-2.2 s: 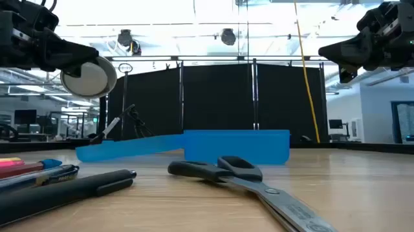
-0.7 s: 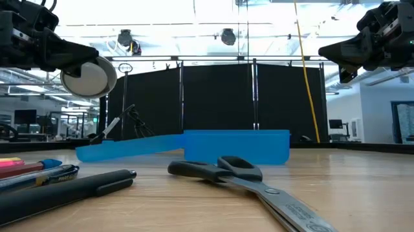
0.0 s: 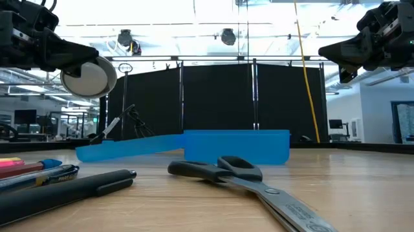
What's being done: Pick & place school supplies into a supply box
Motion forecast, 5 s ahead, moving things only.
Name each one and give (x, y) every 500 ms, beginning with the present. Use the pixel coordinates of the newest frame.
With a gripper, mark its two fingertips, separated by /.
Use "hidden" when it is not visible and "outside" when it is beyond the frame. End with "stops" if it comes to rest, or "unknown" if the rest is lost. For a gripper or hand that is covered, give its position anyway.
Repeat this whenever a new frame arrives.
left gripper: (98, 52)/(98, 55) (97, 49)/(98, 52) (96, 41)/(97, 44) (92, 21)/(94, 25) (82, 47)/(81, 48) (58, 59)/(55, 56) outside outside outside outside outside

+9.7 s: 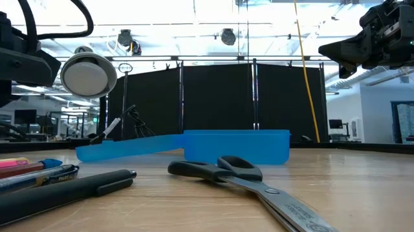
slim black-capped marker: hidden hidden hidden hidden hidden hidden hidden hidden hidden (9, 156) (17, 133)
left gripper: outside outside outside outside outside outside outside outside outside (1, 159)/(5, 157) (17, 136)/(21, 134)

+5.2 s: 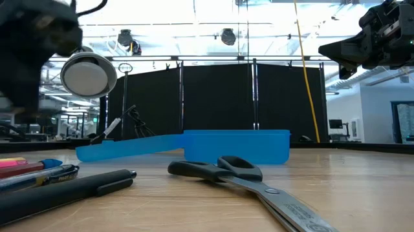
slim black-capped marker: (23, 118) (105, 70) (147, 84) (190, 99) (215, 108) hidden hidden hidden hidden hidden hidden
left gripper: (27, 121)/(32, 119) (137, 75)/(142, 73) (168, 87)/(174, 85) (199, 100)/(205, 98) (216, 114)/(223, 113) (212, 133)/(218, 132) (208, 148)/(215, 146) (207, 144)/(218, 142) (206, 141)/(221, 137) (199, 92)/(214, 84) (122, 32)/(134, 20)

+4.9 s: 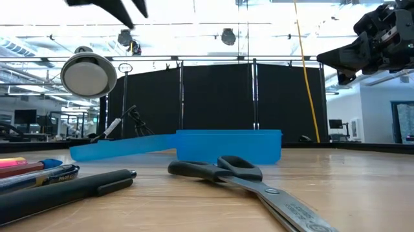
left gripper: (132, 28)/(146, 17) (83, 48)/(85, 30) (118, 20)/(122, 18) (111, 28)/(113, 28) (103, 35)/(104, 37) (98, 43)/(98, 46) (97, 51)/(97, 54) (97, 60)/(97, 63) (97, 63)/(97, 66) stops
right gripper: (317, 57)/(317, 59) (316, 53)/(316, 56) (330, 43)/(331, 46) (319, 33)/(320, 34) (309, 22)/(310, 21) (258, 23)/(260, 22) (149, 43)/(149, 44) (90, 80)/(76, 66) (73, 72)/(46, 28) (44, 50)/(26, 0) outside

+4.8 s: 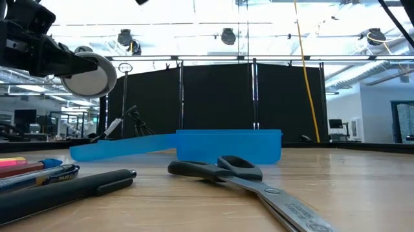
thick black pen: (65, 194) (65, 194) (65, 194) (65, 194) (65, 194) (65, 194) (62, 193) (60, 193) (79, 201) (78, 204) (85, 205)
left gripper: (97, 65)/(97, 68) (99, 68)/(99, 70) (101, 70)/(101, 73) (99, 71)/(99, 73) (98, 73)/(98, 76) (98, 78)/(98, 81) (97, 83)/(97, 85) stops
right gripper: outside outside (118, 97)/(105, 84) (86, 88)/(65, 68) (110, 130)/(73, 105) (126, 156)/(81, 131) (112, 165)/(68, 142) (114, 194)/(76, 173) (135, 188)/(116, 176) (129, 187)/(114, 176) (141, 191)/(120, 177)

